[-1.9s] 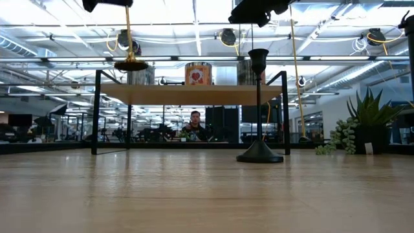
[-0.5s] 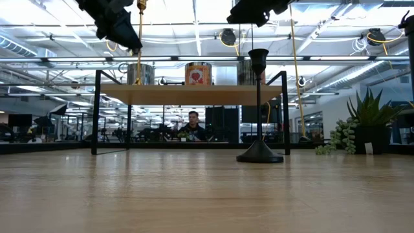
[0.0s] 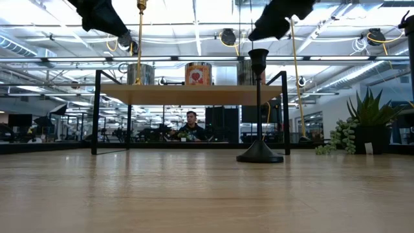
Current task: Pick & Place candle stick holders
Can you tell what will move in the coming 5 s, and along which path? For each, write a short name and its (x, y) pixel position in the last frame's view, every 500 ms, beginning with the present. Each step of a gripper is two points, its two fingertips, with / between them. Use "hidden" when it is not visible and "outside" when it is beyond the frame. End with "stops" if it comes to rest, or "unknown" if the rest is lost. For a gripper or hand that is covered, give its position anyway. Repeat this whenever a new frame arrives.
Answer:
black candlestick holder: (259, 106) (259, 106) (259, 106) (257, 100) (251, 85) (199, 21) (184, 51) (188, 53) stops
robot's left gripper: (125, 36)/(127, 32) (122, 36)/(124, 31) (122, 35)/(124, 30) (122, 35)/(124, 30) (118, 39)/(120, 35) (118, 39)/(120, 35) (119, 39)/(120, 35) stops
robot's right gripper: (256, 24)/(251, 36) (263, 65)/(261, 72) (263, 75)/(259, 84) (249, 90)/(247, 97) (246, 84)/(246, 85) outside (182, 48)/(182, 48) (186, 52)/(187, 53) (189, 59)/(191, 59) (192, 57)/(197, 60) (251, 35)/(248, 43)

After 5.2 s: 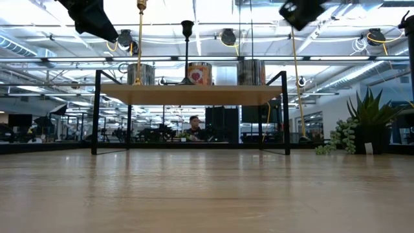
robot's left gripper: (116, 41)/(118, 37) (119, 38)/(121, 34) (119, 39)/(121, 34) (119, 39)/(121, 34) (120, 37)/(122, 32) stops
robot's right gripper: (306, 4)/(293, 19) outside outside outside outside outside outside outside outside outside outside

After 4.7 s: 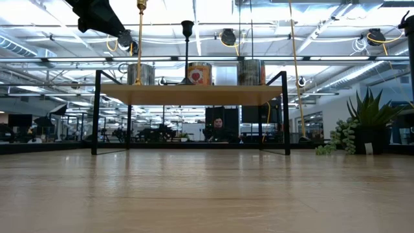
gold candlestick holder: hidden hidden (318, 34) (283, 37) (263, 39) (265, 41) (261, 42) (259, 41) stops
robot's left gripper: (122, 36)/(124, 30) (122, 35)/(124, 30) (126, 36)/(128, 31) (133, 44)/(135, 40) (133, 44)/(134, 41) (133, 44)/(135, 40) (133, 44)/(135, 40) (133, 44)/(134, 41) (133, 44)/(134, 40) (129, 43)/(130, 40) (104, 15)/(102, 10)
robot's right gripper: outside outside outside (248, 5)/(248, 7) (263, 28)/(263, 29) (263, 40)/(263, 41) (257, 43)/(257, 44) (253, 38)/(254, 39) (253, 39)/(254, 42) (264, 37)/(265, 41) (284, 41)/(284, 46)

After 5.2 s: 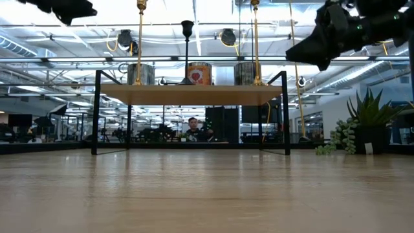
robot's left gripper: (99, 12)/(94, 6) (106, 37)/(101, 32) (110, 61)/(105, 57) (108, 58)/(102, 53) stops
robot's right gripper: (287, 48)/(287, 53) (303, 35)/(298, 42) (311, 52)/(306, 58) (311, 55)/(306, 61) (312, 62)/(308, 68) (321, 62)/(315, 68) (327, 55)/(321, 63) (315, 67)/(313, 72) stops

